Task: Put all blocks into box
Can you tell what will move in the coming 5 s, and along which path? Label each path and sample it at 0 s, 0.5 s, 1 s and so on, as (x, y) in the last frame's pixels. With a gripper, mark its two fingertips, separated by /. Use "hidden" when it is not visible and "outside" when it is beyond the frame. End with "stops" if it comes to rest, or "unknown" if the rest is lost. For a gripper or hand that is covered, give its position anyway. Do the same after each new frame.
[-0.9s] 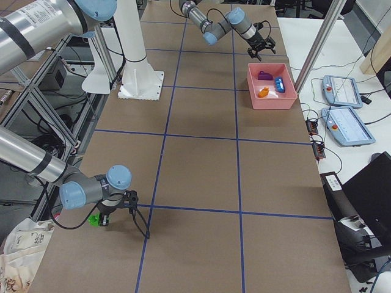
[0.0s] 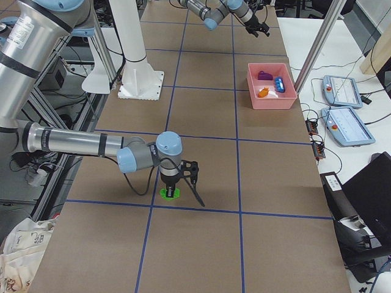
green block: (169, 193) (205, 168) (254, 118) (272, 80) (278, 72) (274, 80) (270, 88) (268, 95) hidden hidden hidden
robot's left gripper: (258, 38)/(268, 37) (254, 28)/(263, 30) (249, 20)/(254, 27) (240, 14)/(241, 23) (233, 12)/(232, 20) (230, 11)/(229, 19) (229, 12)/(227, 19) (228, 8)/(225, 14) (223, 2)/(221, 8) outside/(217, 4) outside/(216, 3)
robot's right gripper: (172, 190)/(171, 197) (222, 162)/(223, 168) (258, 112)/(261, 117) (274, 72)/(276, 76) (279, 67)/(281, 71) (276, 71)/(278, 74) (272, 69)/(276, 77) (271, 65)/(276, 75) (262, 85)/(270, 95) (255, 115)/(263, 126) (249, 139)/(255, 154)

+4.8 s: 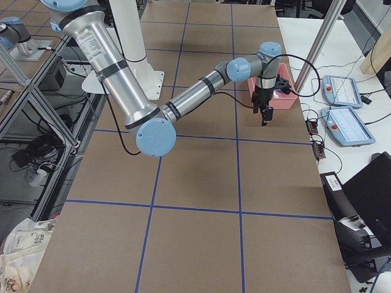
robot's right gripper: (250, 132)/(257, 145) (242, 150)/(247, 168) (217, 176)/(220, 196) (207, 185)/(208, 207) (208, 185)/(208, 207) (207, 187)/(207, 209) (207, 185)/(205, 207) stops

